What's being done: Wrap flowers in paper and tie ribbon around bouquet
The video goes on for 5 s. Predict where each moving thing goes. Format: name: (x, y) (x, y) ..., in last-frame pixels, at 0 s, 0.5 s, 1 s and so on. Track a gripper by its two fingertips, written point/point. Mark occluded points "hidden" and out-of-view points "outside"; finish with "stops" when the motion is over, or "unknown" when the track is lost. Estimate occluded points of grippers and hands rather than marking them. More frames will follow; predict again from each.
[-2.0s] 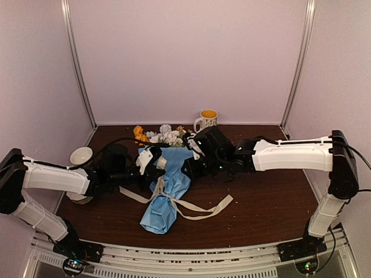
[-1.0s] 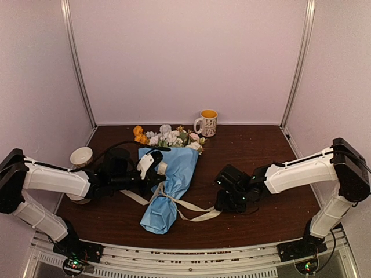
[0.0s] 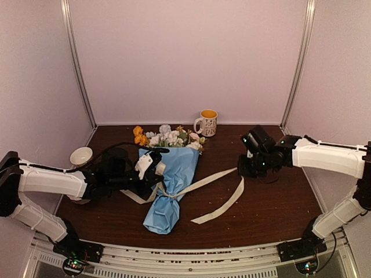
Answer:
cream printed ribbon: (189, 194) (161, 180) (164, 184) (162, 187) (160, 190) stops
robot's left gripper: (163, 178)/(163, 178) (161, 184)/(161, 184) (163, 184)/(163, 184) (164, 184)/(164, 184) (165, 185)/(165, 186) (158, 177)/(167, 190) (145, 183)/(149, 184) (143, 191)/(150, 193) (144, 186)/(153, 190) (153, 190)/(157, 193) (143, 182)/(143, 182)
robot's right gripper: (240, 172)/(240, 172) (146, 140)/(152, 140) (173, 149)/(182, 149) (157, 168)/(166, 169) (162, 179)/(166, 179) (168, 179)/(169, 179) (171, 180)/(171, 180) (172, 180)/(172, 180) (172, 180)/(172, 180) (173, 180)/(173, 180) (176, 178)/(176, 178)

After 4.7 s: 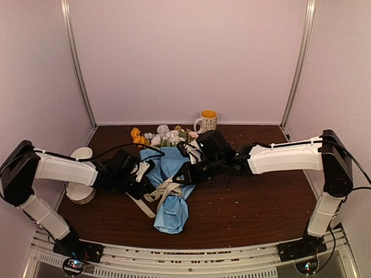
cream printed ribbon: (158, 193) (163, 191) (163, 192) (164, 192) (164, 192) (164, 192) (157, 189) (158, 189) (167, 193) (174, 195) (174, 196)
robot's left gripper: (148, 190)/(149, 190) (138, 182)/(138, 182) (128, 199)/(134, 203) (145, 194)/(151, 198) (149, 195)/(155, 201) (149, 196)/(150, 196) (139, 177)/(140, 177) (158, 187)/(158, 188) (199, 190)/(199, 191) (209, 184)/(212, 202) (164, 166)/(168, 171)
robot's right gripper: (174, 180)/(174, 180) (177, 174)/(177, 174) (177, 175)/(177, 175) (179, 179)/(180, 179) (179, 179)/(179, 179) (179, 179)/(179, 179) (178, 176)/(178, 176) (169, 168)/(169, 168) (169, 166)/(169, 166) (170, 171)/(170, 171) (170, 170)/(170, 170)

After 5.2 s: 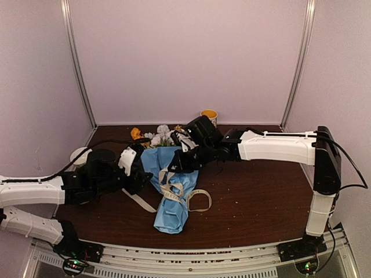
robot's left gripper: (142, 167)/(153, 175) (159, 168)/(171, 182) (168, 172)/(168, 172) (165, 177)/(165, 178) (163, 177)/(164, 177) (163, 180)/(164, 180) (162, 181)/(162, 181) (160, 182)/(160, 182) (159, 183)/(159, 183) (157, 184)/(157, 185) (135, 182)/(150, 187)
robot's right gripper: (169, 170)/(169, 170) (167, 170)/(167, 170) (167, 169)/(167, 169) (183, 169)/(185, 169) (177, 184)/(179, 184) (173, 193)/(174, 193) (168, 196)/(171, 195) (168, 194)/(171, 193) (166, 189)/(171, 189) stops

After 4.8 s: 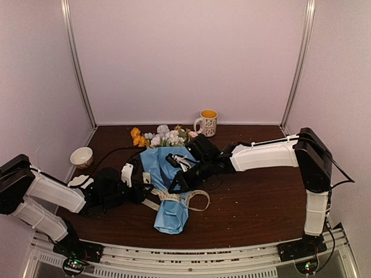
robot's left gripper: (146, 183)/(153, 186) (144, 177)/(153, 183) (160, 180)/(167, 197) (163, 178)/(169, 190) (165, 179)/(170, 189) (167, 182)/(172, 199) (170, 184)/(172, 190) (171, 185)/(171, 185) stops
robot's right gripper: (170, 192)/(170, 192) (168, 189)/(168, 189) (168, 186)/(168, 186) (168, 186)/(168, 186) (168, 186)/(168, 186) (169, 187)/(169, 187) (170, 188)/(170, 188) (174, 186)/(177, 185) (176, 180)/(179, 179) (173, 187)/(177, 186) (173, 189)/(174, 188)

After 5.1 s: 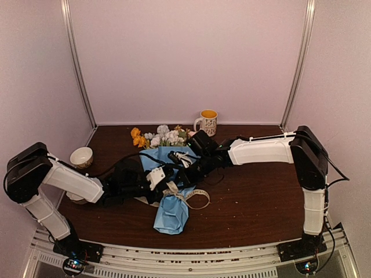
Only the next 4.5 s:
robot's left gripper: (171, 184)/(171, 185) (165, 178)/(171, 190) (146, 182)/(156, 193) (148, 191)/(153, 197) (147, 193)/(147, 193) (144, 197)/(144, 197) (141, 200)/(141, 201) (136, 201)/(136, 201) (137, 201)/(137, 201) (113, 163)/(133, 169)
robot's right gripper: (174, 188)/(174, 188) (179, 185)/(179, 185) (180, 184)/(180, 184) (181, 186)/(181, 186) (181, 185)/(182, 185) (183, 180)/(183, 180) (222, 196)/(222, 196) (228, 199)/(228, 199) (228, 198)/(228, 198) (233, 136)/(253, 141)

